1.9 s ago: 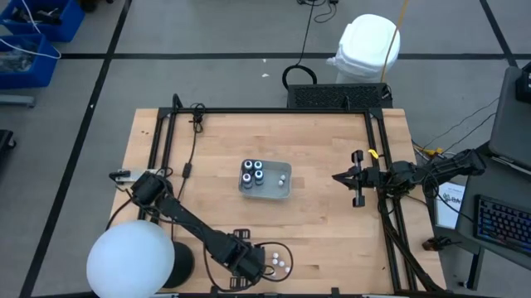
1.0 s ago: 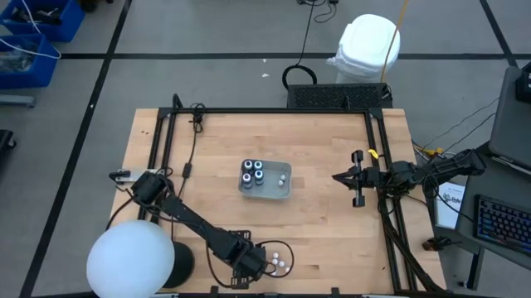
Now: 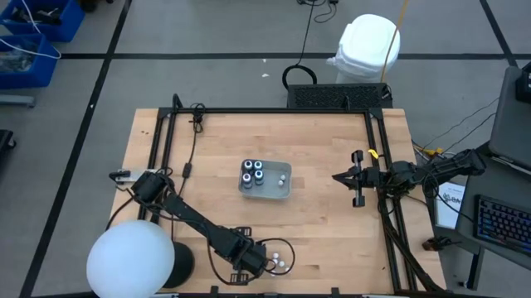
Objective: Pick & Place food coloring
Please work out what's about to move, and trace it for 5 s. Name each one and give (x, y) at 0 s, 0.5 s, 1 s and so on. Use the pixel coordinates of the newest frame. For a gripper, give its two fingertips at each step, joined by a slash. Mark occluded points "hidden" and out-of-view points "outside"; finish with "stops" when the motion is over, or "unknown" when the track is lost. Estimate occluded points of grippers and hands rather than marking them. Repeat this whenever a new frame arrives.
robot's left gripper: (247, 257)/(247, 261) (255, 239)/(255, 243) (278, 194)/(279, 198) (278, 186)/(278, 190) (279, 178)/(279, 181) (279, 176)/(279, 180) (281, 180)/(280, 184) (280, 182)/(280, 186) (284, 175)/(283, 184) (273, 178)/(273, 189) (254, 238)/(254, 239)

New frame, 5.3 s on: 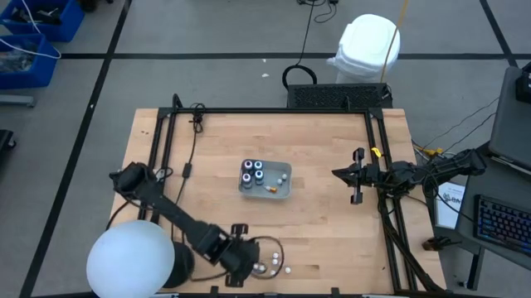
robot's left gripper: (251, 255)/(251, 260) (247, 266)/(244, 283) (243, 268)/(240, 283) (242, 269)/(241, 277) (242, 255)/(241, 258) (269, 185)/(269, 188) (275, 173)/(274, 176) (275, 172)/(275, 175) (275, 172)/(275, 175) (276, 167)/(275, 175) (272, 187)/(271, 188)

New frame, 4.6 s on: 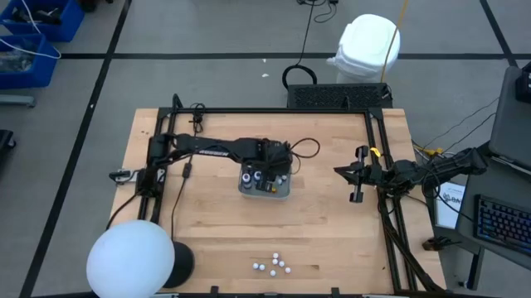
robot's left gripper: (277, 166)/(275, 175) (270, 196)/(270, 197) (253, 203)/(253, 204) (243, 200)/(243, 201) (245, 198)/(245, 200) (243, 202)/(243, 204) stops
robot's right gripper: (333, 170)/(333, 170) (333, 170)/(333, 170) (332, 172)/(332, 172) (326, 177)/(326, 177) (300, 233)/(300, 233) (283, 273)/(282, 269) (287, 281)/(284, 268) (288, 279)/(285, 266) (284, 287)/(280, 274) (284, 296)/(280, 283) (284, 286)/(282, 273)

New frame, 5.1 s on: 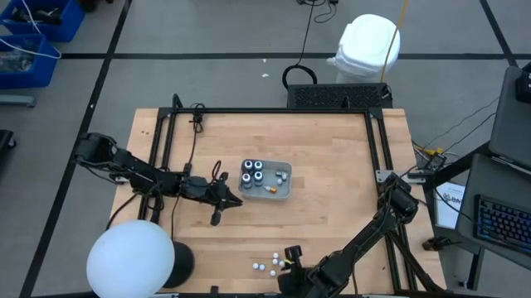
robot's right gripper: (284, 283)/(282, 270) (287, 279)/(286, 267) (286, 274)/(286, 263) (286, 273)/(286, 268) (289, 263)/(289, 259) (278, 203)/(279, 200) (268, 184)/(268, 181) stops

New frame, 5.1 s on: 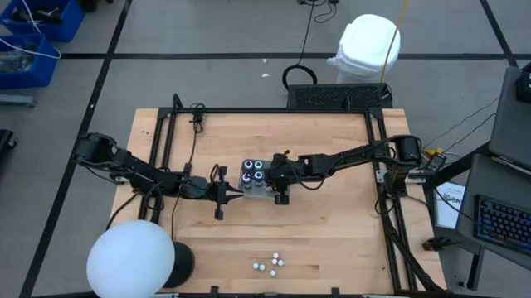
small orange food coloring bottle: (273, 190) (274, 190) hidden hidden hidden hidden (284, 192) stops
robot's left gripper: (245, 193)/(245, 195) (245, 193)/(245, 195) (245, 193)/(245, 195) (245, 193)/(245, 195) (245, 193)/(245, 195) (245, 193)/(245, 195) (245, 193)/(245, 195) (246, 190)/(246, 193) (260, 194)/(260, 196) (268, 213)/(268, 214) (269, 241)/(268, 242)
robot's right gripper: (265, 183)/(266, 180) (267, 183)/(267, 180) (266, 185)/(266, 182) (266, 184)/(267, 180) (265, 181)/(265, 174) (295, 174)/(294, 174) (315, 174)/(315, 174) stops

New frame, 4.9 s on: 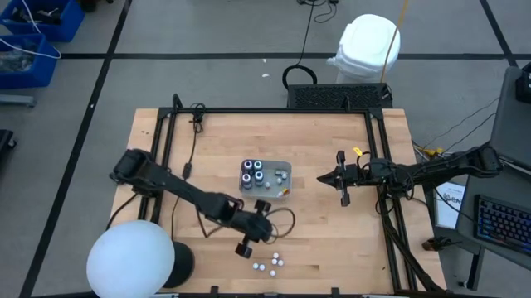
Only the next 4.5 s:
robot's left gripper: (269, 235)/(269, 236) (271, 257)/(270, 259) (262, 259)/(259, 271) (259, 261)/(256, 273) (259, 262)/(256, 275) (259, 262)/(256, 274) (259, 261)/(256, 273) (260, 260)/(256, 273) (258, 262)/(257, 270) (258, 261)/(257, 263)

